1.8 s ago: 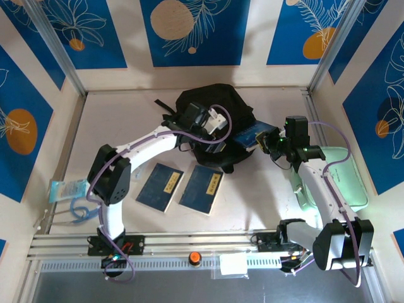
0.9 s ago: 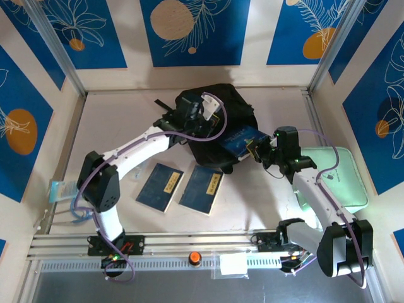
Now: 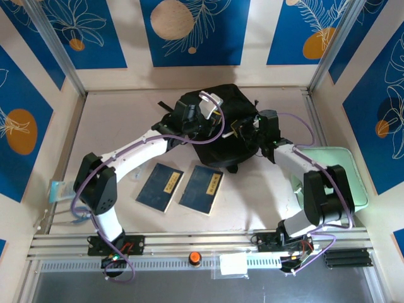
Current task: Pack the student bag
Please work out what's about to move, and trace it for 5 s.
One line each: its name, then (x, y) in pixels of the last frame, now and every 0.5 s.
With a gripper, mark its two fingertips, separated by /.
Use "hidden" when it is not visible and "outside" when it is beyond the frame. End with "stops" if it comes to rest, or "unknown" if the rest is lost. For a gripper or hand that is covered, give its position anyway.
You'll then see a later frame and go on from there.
blue book with yellow label: (160, 187) (160, 187) (160, 187) (160, 187) (160, 187) (160, 187) (160, 185) (160, 178) (160, 170) (161, 170) (165, 169)
robot's left gripper: (220, 115)/(220, 115) (222, 115)/(223, 115) (222, 117)/(222, 117) (222, 118)/(223, 118) (218, 126)/(227, 132) (187, 150)/(203, 156) (165, 169)/(181, 168) (158, 156)/(173, 151) (147, 148)/(162, 141) (140, 159)/(155, 153) (141, 162)/(155, 157)
robot's right gripper: (232, 126)/(233, 127) (225, 128)/(226, 130) (226, 133)/(229, 140) (226, 134)/(229, 138) (248, 132)/(255, 142) (231, 130)/(241, 137) (204, 138)/(216, 143) (198, 139)/(209, 143) (179, 151)/(188, 153) (173, 162)/(178, 162) (177, 163)/(179, 163)

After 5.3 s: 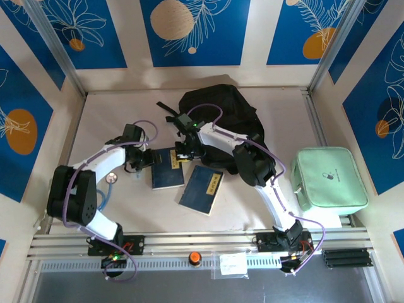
blue book with yellow label: (167, 168) (167, 168) (168, 167) (169, 164) (170, 162) (166, 152) (174, 127) (184, 105) (189, 105) (195, 105) (227, 111)
robot's left gripper: (148, 165)/(157, 162) (150, 170)/(158, 166) (152, 169)/(159, 166) (157, 157)/(163, 154) (161, 158)/(165, 156) (159, 153)/(160, 153) (161, 117)/(161, 116) (175, 107)/(175, 106) (180, 107)/(181, 106) (182, 107)/(183, 104) (198, 117)/(209, 112)
robot's right gripper: (181, 160)/(183, 160) (181, 160)/(184, 160) (181, 161)/(183, 161) (183, 160)/(185, 160) (183, 160)/(185, 160) (185, 154)/(193, 154) (200, 129)/(212, 138) (204, 115)/(208, 129) (199, 108)/(201, 118) (200, 112)/(200, 113) (233, 116)/(233, 117)

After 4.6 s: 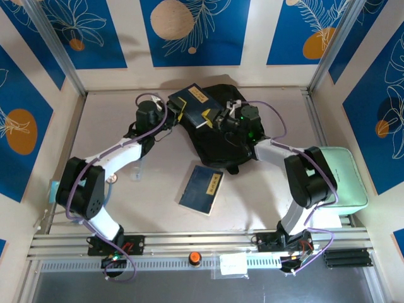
blue book with yellow label: (196, 105) (235, 112) (257, 120) (261, 125) (265, 126) (269, 128) (280, 131) (262, 132) (243, 133) (228, 132) (220, 128)
robot's left gripper: (183, 109)/(185, 102) (205, 125)/(217, 123) (219, 149)/(227, 158) (227, 155)/(230, 160) (225, 157)/(227, 164) (226, 159)/(227, 160) (218, 128)/(218, 128) (206, 115)/(206, 115) (213, 108)/(213, 108) stops
robot's right gripper: (204, 114)/(204, 115) (241, 118)/(242, 119) (261, 130)/(262, 131) (263, 133)/(264, 134) (266, 134)/(267, 135) (270, 135)/(271, 137) (281, 139)/(282, 140) (272, 142)/(272, 144) (247, 144)/(247, 145) (237, 138)/(238, 139) (229, 130)/(231, 133)

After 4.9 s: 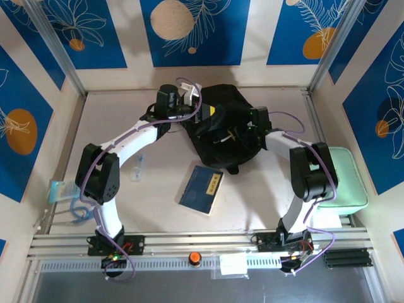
blue book with yellow label: (201, 190) (201, 190) (201, 190) (201, 190) (201, 190) (201, 190) (199, 189) (187, 183) (179, 179) stops
robot's left gripper: (214, 110)/(214, 110) (213, 113)/(213, 113) (213, 114)/(213, 114) (213, 115)/(213, 115) (191, 126)/(203, 127) (182, 164)/(200, 170) (178, 174)/(196, 181) (163, 167)/(182, 174) (149, 158)/(169, 158) (143, 163)/(163, 158) (144, 164)/(163, 159)
robot's right gripper: (231, 132)/(231, 133) (229, 136)/(233, 143) (229, 137)/(230, 139) (232, 132)/(236, 139) (251, 131)/(262, 142) (236, 131)/(254, 142) (235, 132)/(253, 143) (236, 132)/(254, 143) (215, 135)/(234, 143) (185, 169)/(200, 169) (193, 175)/(198, 175)

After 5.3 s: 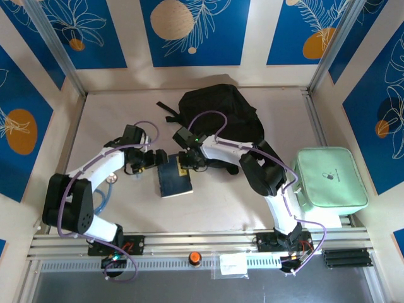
blue book with yellow label: (174, 175) (174, 174) (174, 174) (176, 171) (177, 169) (177, 169) (170, 151) (185, 118) (195, 106) (201, 103) (201, 108)
robot's left gripper: (146, 167)/(164, 162) (153, 180)/(162, 174) (158, 178)/(162, 175) (160, 176)/(165, 173) (167, 166)/(171, 163) (168, 166)/(168, 166) (162, 150)/(162, 150) (174, 117)/(174, 117) (191, 107)/(191, 107) (193, 108)/(193, 108) (193, 110)/(193, 110)
robot's right gripper: (187, 166)/(191, 166) (186, 165)/(191, 165) (186, 165)/(190, 165) (186, 165)/(190, 165) (188, 164)/(191, 164) (188, 164)/(192, 164) (192, 147)/(205, 148) (210, 133)/(221, 143) (215, 117)/(218, 131) (212, 113)/(213, 124) (211, 115)/(211, 119)

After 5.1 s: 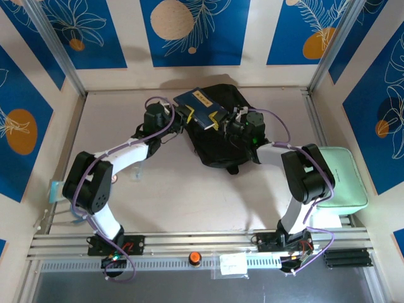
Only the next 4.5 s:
blue book with yellow label: (201, 109) (223, 113) (249, 123) (253, 126) (258, 125) (264, 124) (269, 123) (272, 127) (275, 132) (276, 134)
robot's left gripper: (192, 111)/(193, 110) (191, 126)/(198, 120) (207, 147)/(219, 151) (220, 150)/(228, 163) (222, 154)/(226, 160) (224, 154)/(225, 156) (213, 133)/(213, 133) (205, 119)/(205, 119) (208, 115)/(208, 115) (209, 112)/(209, 112)
robot's right gripper: (211, 115)/(211, 117) (232, 118)/(232, 120) (255, 128)/(255, 129) (260, 131)/(260, 132) (260, 131)/(261, 132) (263, 130)/(263, 131) (274, 129)/(275, 131) (275, 135)/(276, 136) (279, 141)/(279, 142) (267, 146)/(267, 147)

